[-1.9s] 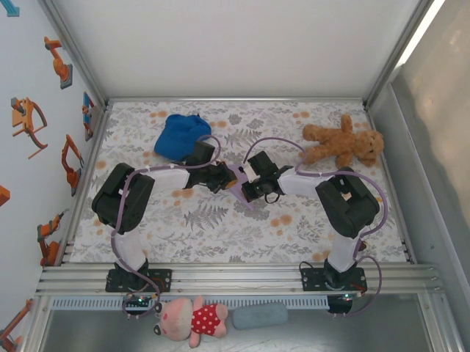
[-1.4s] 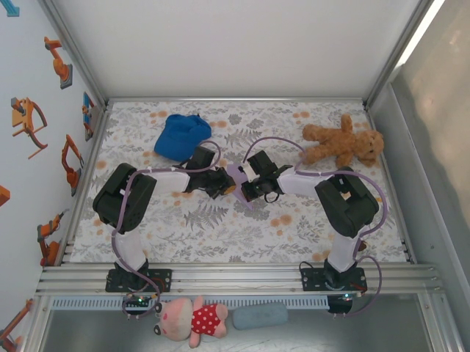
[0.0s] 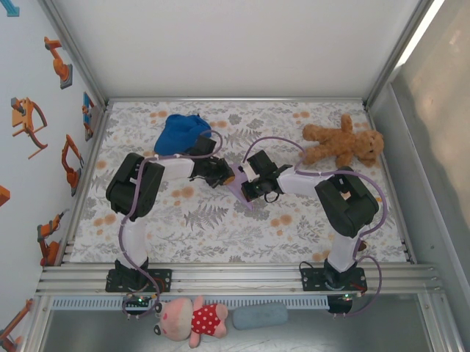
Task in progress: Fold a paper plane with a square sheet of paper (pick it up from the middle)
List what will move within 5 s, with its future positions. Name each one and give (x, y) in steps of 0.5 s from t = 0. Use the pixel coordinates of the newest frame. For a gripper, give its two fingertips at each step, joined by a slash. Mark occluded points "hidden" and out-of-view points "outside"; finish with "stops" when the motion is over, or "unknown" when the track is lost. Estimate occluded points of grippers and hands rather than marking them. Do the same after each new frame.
robot's left gripper: (233, 179)/(235, 178) (233, 179)/(234, 178) (233, 180)/(234, 179) (232, 179)/(234, 178) (231, 174)/(232, 172) (237, 186)/(239, 185) (236, 189)/(238, 188) stops

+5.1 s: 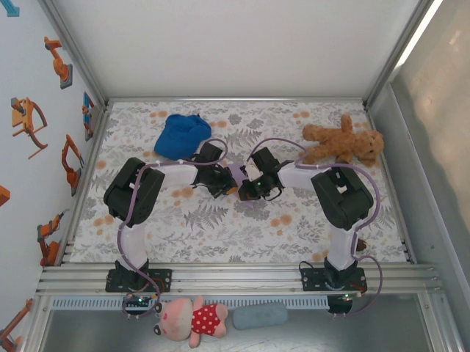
purple paper sheet: (239, 182) (239, 182) (239, 182) (239, 182) (239, 182) (237, 181) (235, 179) (233, 178) stops
robot's left gripper: (235, 190)/(236, 190) (235, 190)/(236, 190) (236, 190)/(236, 189) (234, 189)/(235, 188) (240, 190)/(241, 190) (236, 190)/(237, 189) (230, 186)/(231, 186) (230, 185)/(231, 184) (221, 181)/(228, 176) (222, 187)/(228, 182) (226, 182)/(231, 178)
robot's right gripper: (239, 198)/(239, 198) (248, 210)/(248, 210) (248, 206)/(248, 206) (246, 205)/(246, 205) (246, 205)/(246, 205) (247, 205)/(247, 205) (249, 200)/(249, 200) (244, 191)/(244, 191) stops

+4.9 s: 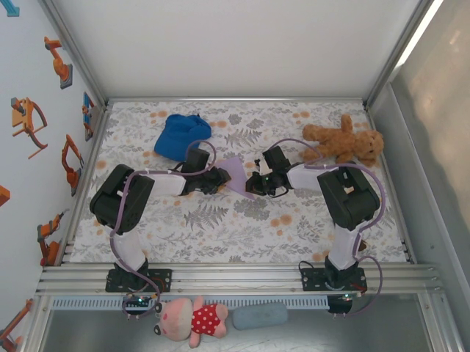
purple paper sheet: (232, 176) (232, 176) (232, 176) (232, 175) (231, 174) (230, 174) (228, 175) (225, 177) (221, 181) (218, 187) (219, 188)
robot's left gripper: (226, 184)/(231, 180) (228, 181)/(233, 177) (229, 183)/(231, 181) (229, 182)/(230, 181) (228, 178)/(230, 177) (228, 178)/(229, 178) (227, 178)/(228, 177) (224, 179)/(228, 175) (204, 173)/(210, 165) (201, 186)/(207, 179) (210, 186)/(217, 179)
robot's right gripper: (246, 190)/(247, 190) (246, 190)/(247, 190) (245, 189)/(247, 190) (247, 177)/(256, 177) (235, 189)/(242, 183) (236, 191)/(242, 185) (236, 190)/(241, 186) (238, 188)/(238, 188) (233, 192)/(233, 192) (228, 200)/(228, 200) (227, 198)/(227, 198)

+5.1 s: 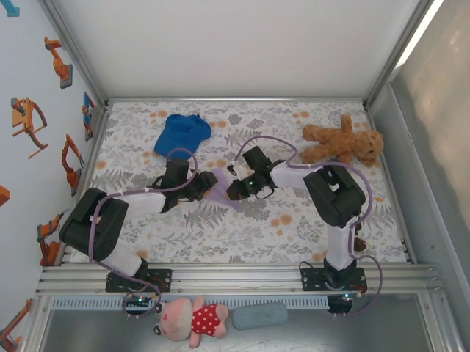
robot's left gripper: (211, 187)/(218, 181) (214, 190)/(219, 185) (215, 191)/(221, 185) (213, 192)/(221, 186) (214, 192)/(221, 185) (215, 192)/(222, 185) (214, 192)/(222, 185) (208, 184)/(215, 178) (218, 183)/(221, 180) (221, 186)/(223, 183) (221, 187)/(223, 185)

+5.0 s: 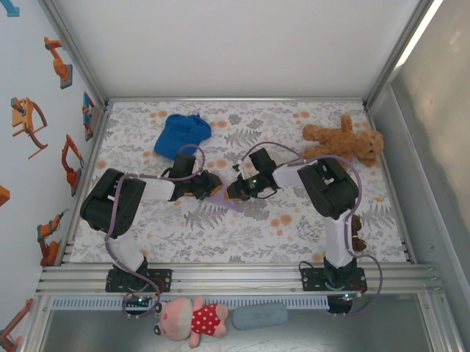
robot's right gripper: (225, 197)/(226, 198) (229, 194)/(234, 195) (231, 199)/(239, 199) (232, 202)/(238, 201) (234, 202)/(237, 202) (234, 202)/(237, 202) (234, 202)/(237, 202) (234, 202)/(237, 202) (234, 202)/(237, 202) (234, 198)/(239, 197) (227, 196)/(229, 196)

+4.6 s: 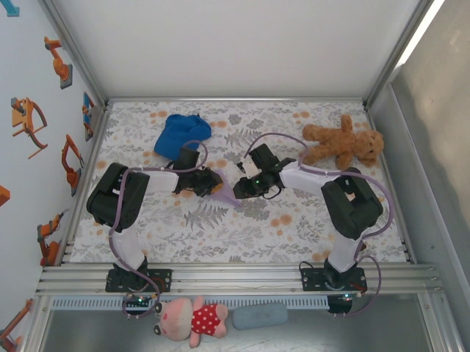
robot's right gripper: (234, 196)/(239, 195) (225, 197)/(227, 197) (226, 201)/(227, 201) (227, 203)/(228, 203) (229, 203)/(230, 203) (234, 207)/(235, 207) (235, 206)/(236, 206) (234, 199)/(241, 199) stops

